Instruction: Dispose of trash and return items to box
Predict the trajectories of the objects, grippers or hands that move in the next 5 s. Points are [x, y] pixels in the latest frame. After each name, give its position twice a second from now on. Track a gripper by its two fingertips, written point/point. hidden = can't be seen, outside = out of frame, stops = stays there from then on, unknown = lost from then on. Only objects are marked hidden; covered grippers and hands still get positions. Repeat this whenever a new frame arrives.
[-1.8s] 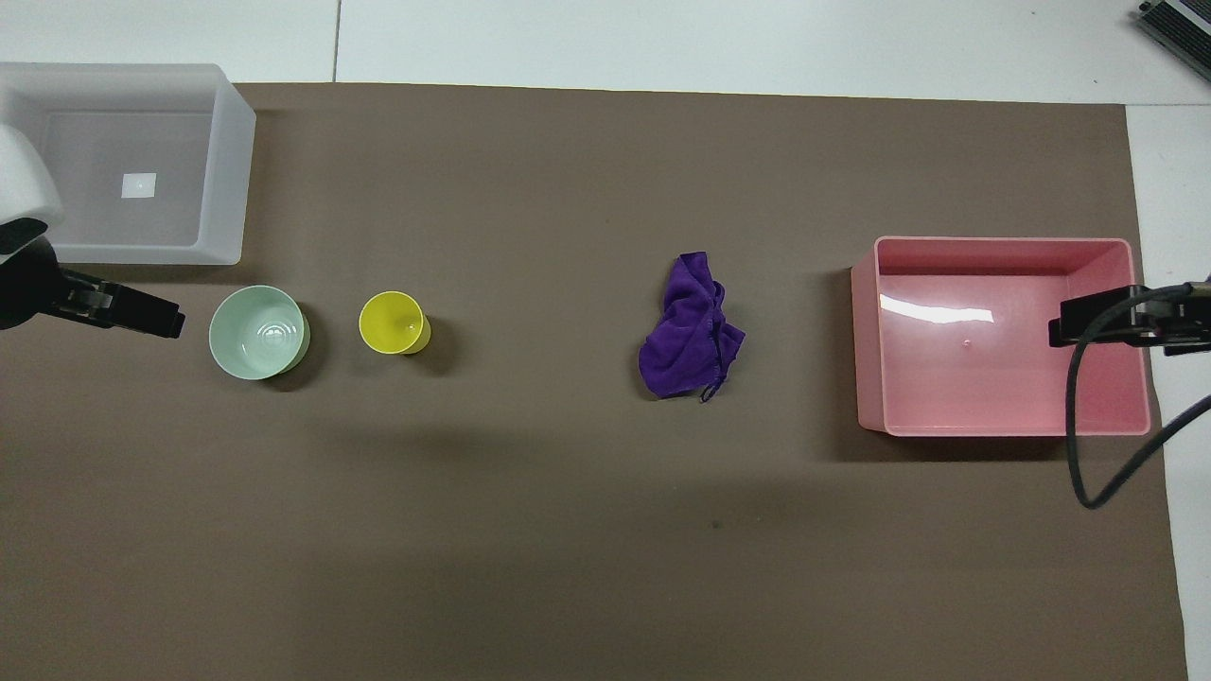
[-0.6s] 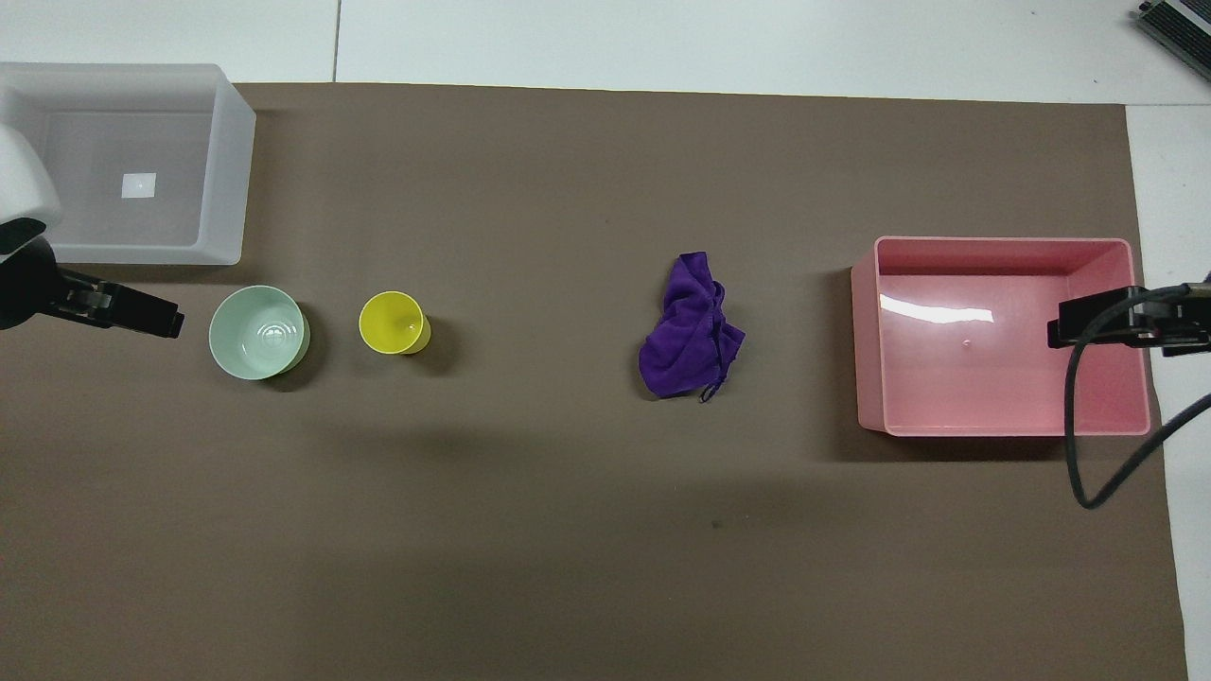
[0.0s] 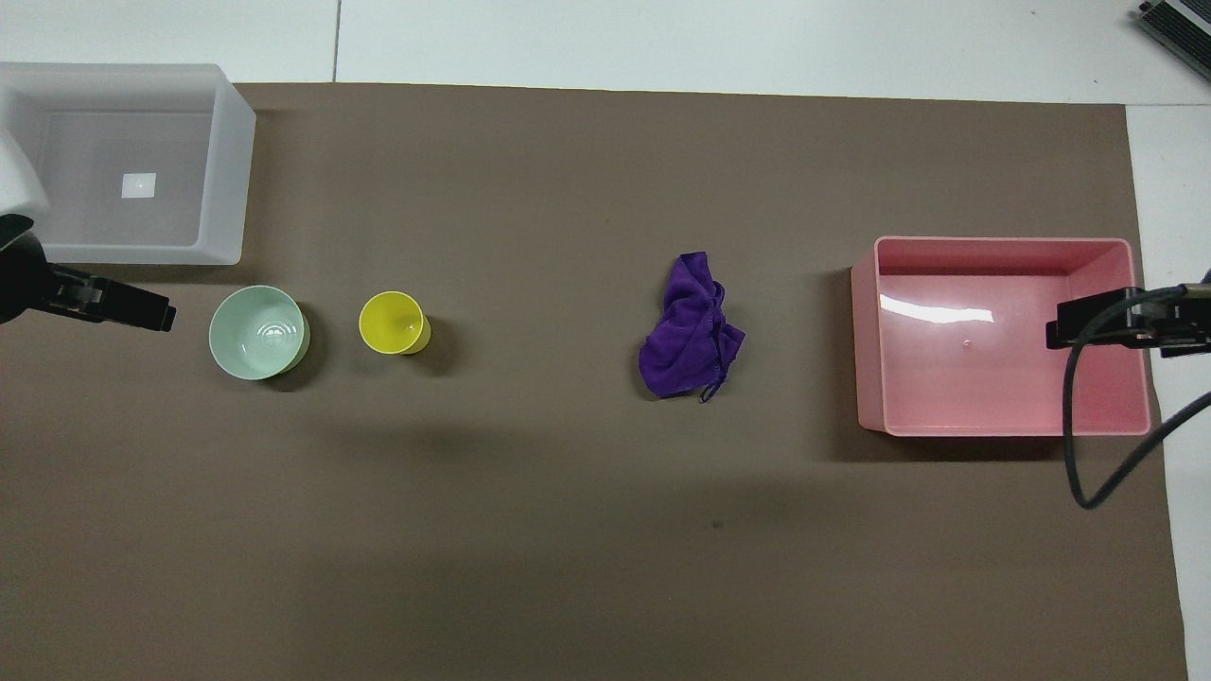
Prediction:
pale green bowl: [259, 333] [259, 333] [259, 333] [259, 333] [259, 333] [266, 325] [248, 298] [163, 210] [110, 141] [132, 157] [157, 193]
purple cloth: [691, 331] [691, 331] [691, 331] [691, 331] [693, 327] [699, 322] [750, 315] [921, 310] [1011, 326] [981, 325] [953, 329]
robot's left gripper: [173, 309]/[80, 290] [195, 306]/[108, 290] [224, 319]/[148, 313] [256, 320]/[185, 320] [267, 328]/[218, 330] [238, 323]/[236, 323] [162, 262]/[159, 263] [90, 186]/[87, 187] [82, 152]/[79, 153] [117, 188]/[112, 190] [151, 194]/[117, 202]
robot's right gripper: [1147, 336]/[1038, 329] [901, 297]/[815, 296] [772, 301]/[703, 299] [741, 327]/[681, 328] [715, 332]/[706, 331] [725, 312]/[718, 311] [838, 297]/[829, 295] [1045, 297]/[1036, 296] [1019, 322]/[1012, 322] [992, 325]/[980, 324] [1027, 319]/[967, 316]

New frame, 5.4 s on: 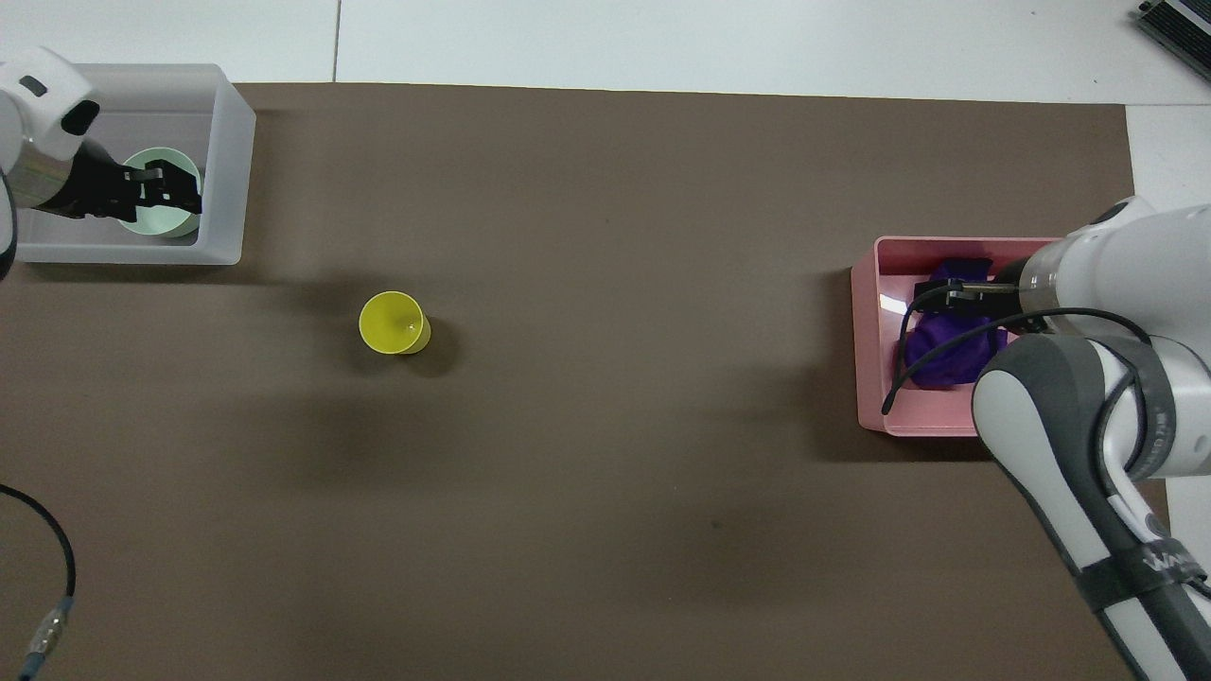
yellow cup: [394, 323] [394, 323] [396, 321] [371, 291] [238, 219] [145, 183] [134, 185] [142, 198] stops
robot's left gripper: [209, 207]/[148, 214] [386, 279]/[331, 281] [397, 316]/[360, 317] [375, 314]/[373, 314] [221, 221]/[219, 221] [105, 190]/[103, 191] [111, 198]/[109, 199] [143, 193]/[92, 210] [173, 212]/[94, 211] [167, 269]/[80, 257] [137, 304]/[44, 289]
robot's right gripper: [1004, 316]/[924, 309] [1108, 321]/[1008, 308] [1202, 327]/[1087, 319] [1193, 338]/[1080, 329] [1180, 352]/[1068, 344] stops

